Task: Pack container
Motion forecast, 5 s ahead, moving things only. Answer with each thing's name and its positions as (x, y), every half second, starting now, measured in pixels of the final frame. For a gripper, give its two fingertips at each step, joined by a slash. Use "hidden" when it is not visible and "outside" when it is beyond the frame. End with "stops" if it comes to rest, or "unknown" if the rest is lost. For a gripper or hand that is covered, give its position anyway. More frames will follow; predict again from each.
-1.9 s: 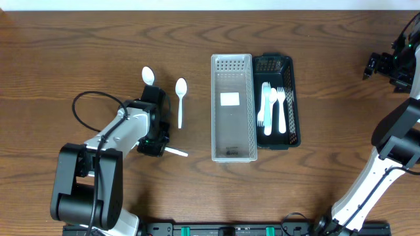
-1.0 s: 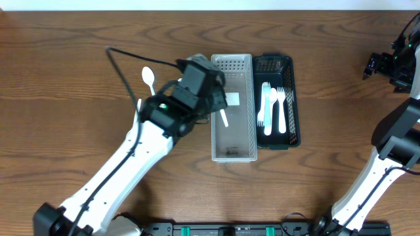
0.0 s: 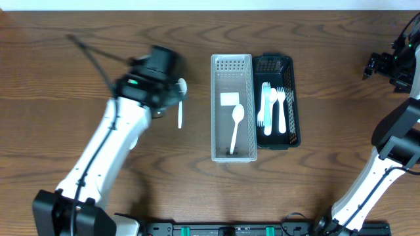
white plastic spoon: (134, 125) (134, 125) (134, 125) (134, 125) (134, 125) (134, 125) (134, 125) (134, 125) (135, 125) (148, 112) (177, 77)
robot's left gripper: (139, 104)/(171, 92) (101, 116)/(133, 105) (105, 106)/(137, 106) (114, 118)/(144, 118) (118, 121)/(147, 121) (120, 119)/(149, 119) (122, 121)/(150, 121) (125, 124)/(150, 123) (136, 125)/(138, 125) (132, 114)/(133, 114) (180, 78)/(182, 78)

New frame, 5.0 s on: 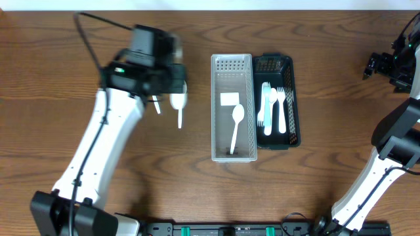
white plastic spoon: (177, 77) (232, 113) (230, 120) stops
robot's left gripper: (180, 78)/(182, 78) (223, 86)/(232, 87) (182, 73)/(216, 73) (159, 86)/(190, 85) (157, 99)/(186, 100) (162, 99)/(190, 100) (165, 103)/(192, 104) (168, 103)/(195, 104) (167, 105)/(195, 106) (174, 105)/(187, 106) (180, 105)/(181, 105)

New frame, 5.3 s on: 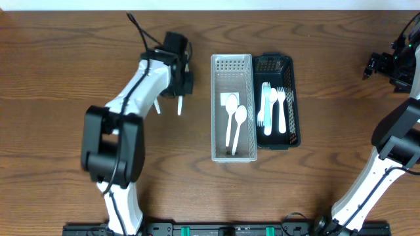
white plastic spoon: (182, 88) (210, 64) (233, 100) (226, 92) stops
robot's left gripper: (181, 88)/(181, 88) (212, 70)/(213, 69) (222, 80)/(235, 80) (176, 66)/(209, 62) (127, 78)/(156, 68) (135, 90)/(162, 81) (137, 93)/(163, 84) (136, 93)/(162, 84) (133, 93)/(159, 84) (135, 94)/(161, 86) (136, 96)/(162, 87)

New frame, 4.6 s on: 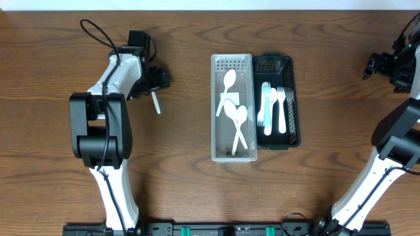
white plastic spoon: (151, 88) (150, 89) (149, 89) (152, 79) hidden (232, 102) stops
robot's left gripper: (135, 95)/(162, 87) (138, 95)/(161, 88) (149, 92)/(150, 92) (150, 85)/(151, 85) (209, 69)/(209, 69) (227, 86)/(245, 88) (188, 68)/(221, 68) (139, 103)/(181, 107) (110, 153)/(154, 157) (110, 152)/(155, 159) (122, 115)/(163, 132)

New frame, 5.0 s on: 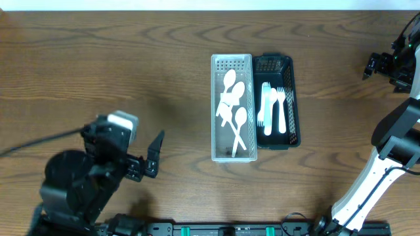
robot's left gripper: (122, 115)/(163, 132) (120, 124)/(158, 135) (111, 128)/(149, 135) (109, 133)/(145, 134) (103, 136)/(138, 133) stops
robot's right gripper: (364, 77)/(395, 90) (364, 77)/(395, 90) (364, 77)/(395, 90) (364, 77)/(395, 90) (364, 77)/(395, 90) (364, 77)/(395, 90) (364, 77)/(395, 90) (366, 74)/(396, 87) (377, 41)/(415, 52) (343, 91)/(392, 88) (322, 124)/(371, 115)

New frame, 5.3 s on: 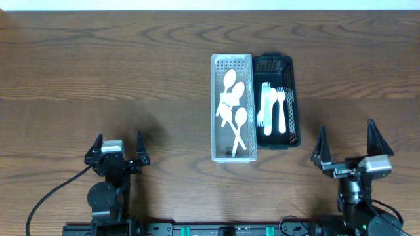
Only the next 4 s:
robot's right gripper: (323, 125)/(369, 119) (318, 123)/(359, 122) (307, 131)/(343, 130) stops

